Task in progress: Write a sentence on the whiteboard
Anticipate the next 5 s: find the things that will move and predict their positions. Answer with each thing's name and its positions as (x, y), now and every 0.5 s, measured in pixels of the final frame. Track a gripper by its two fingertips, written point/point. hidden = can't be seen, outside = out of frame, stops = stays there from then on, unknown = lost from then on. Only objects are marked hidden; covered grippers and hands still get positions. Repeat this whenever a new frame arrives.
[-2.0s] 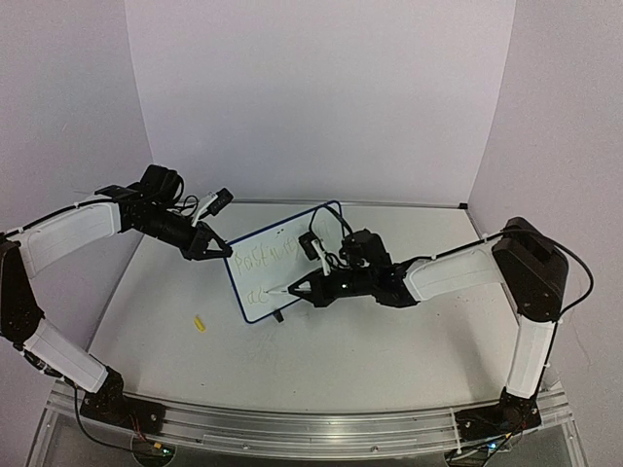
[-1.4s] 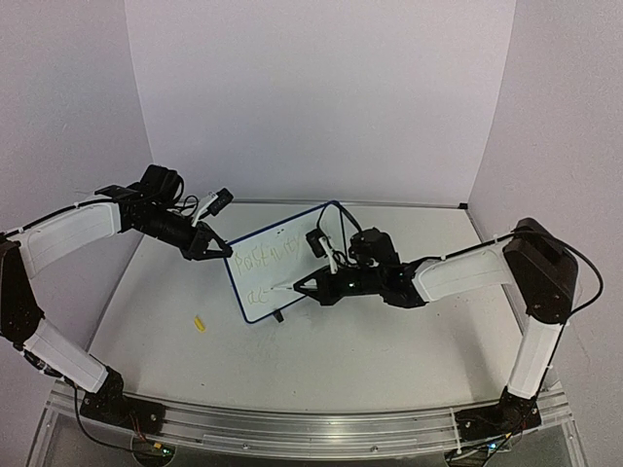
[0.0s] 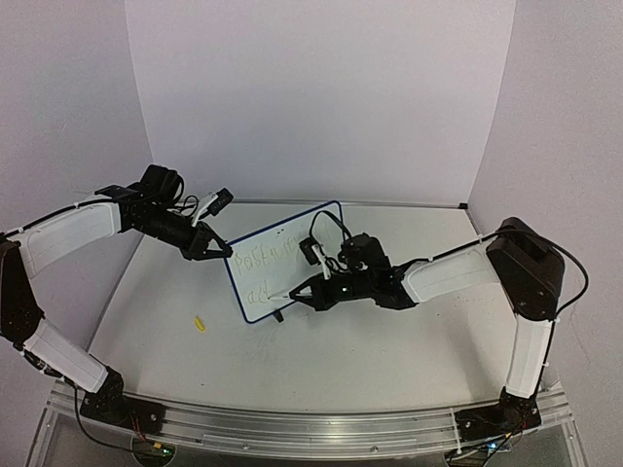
white marker: (290, 294) (295, 297) (299, 280) (299, 285) (300, 289) (300, 293) (300, 287) (298, 280) (300, 280) (305, 281) (306, 282)
right gripper: (289, 296)/(289, 292) (294, 299)/(294, 295) (298, 282)/(299, 278) (298, 287)/(299, 283) (299, 291)/(299, 287) (299, 294)/(299, 291) (299, 289)/(299, 285) (297, 282)/(298, 278) (299, 281)/(299, 278) (304, 282)/(305, 278) (305, 283)/(306, 279)

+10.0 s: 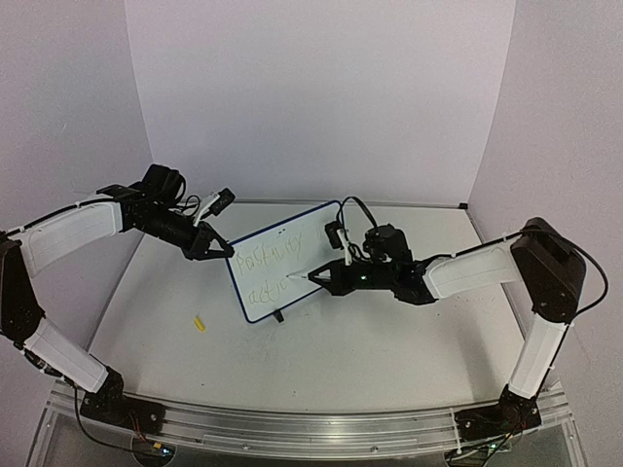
white marker: (309, 277) (310, 285) (311, 288) (311, 280) (313, 277) (314, 278) (315, 284) (317, 284) (320, 284) stops
right gripper: (308, 278)/(309, 274) (309, 286)/(309, 283) (310, 289)/(310, 285) (310, 281)/(310, 277) (312, 278)/(312, 274) (313, 279)/(313, 275) (314, 285)/(314, 281) (316, 285)/(317, 282) (319, 285)/(320, 281) stops

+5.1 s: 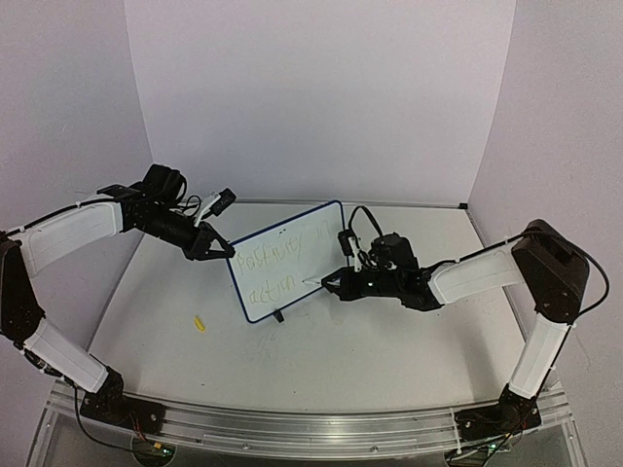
white marker: (322, 283) (332, 270) (349, 252) (358, 248) (371, 245) (373, 248) (373, 254) (372, 256) (371, 258) (368, 258) (364, 259)
yellow marker cap: (200, 324) (200, 324) (200, 324) (200, 324) (200, 324) (200, 324) (200, 324) (200, 324) (200, 325) (199, 317) (198, 307)
left gripper: (234, 249)/(233, 255) (234, 251)/(233, 256) (231, 246)/(230, 252) (219, 229)/(218, 235) (184, 254)/(186, 259) (187, 280)/(182, 286) (202, 306)/(188, 313) (204, 314)/(190, 320) (202, 319)/(193, 324) (201, 312)/(194, 317) (199, 301)/(194, 306)
right gripper: (321, 284)/(322, 280) (331, 272)/(332, 268) (348, 254)/(350, 250) (357, 250)/(358, 246) (369, 247)/(371, 242) (372, 250)/(373, 245) (372, 256)/(373, 251) (371, 258)/(372, 254) (370, 260)/(371, 255) (367, 260)/(368, 256) (363, 261)/(364, 256)

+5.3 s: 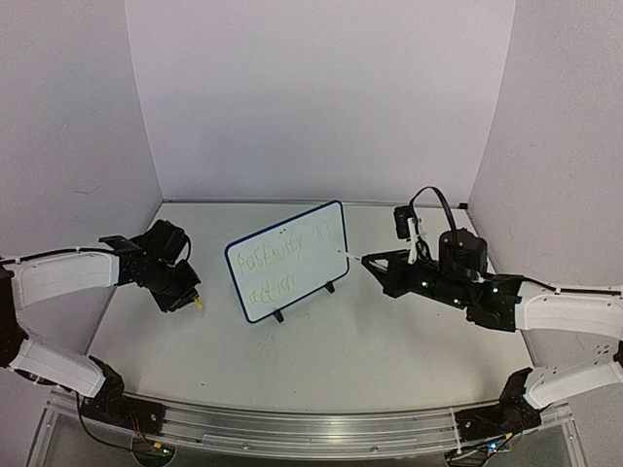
white marker: (362, 260) (290, 282) (241, 290) (227, 285) stops
yellow marker cap: (198, 302) (199, 273) (201, 262) (205, 263) (206, 264) (207, 267) stops
left gripper: (199, 296)/(194, 300) (198, 268)/(194, 273) (200, 256)/(196, 262) (204, 256)/(200, 264) (205, 257)/(201, 265) (206, 259)/(202, 267) stops
right gripper: (361, 262)/(362, 257) (288, 284)/(291, 279) (240, 292)/(244, 287) (224, 287)/(230, 283) stops

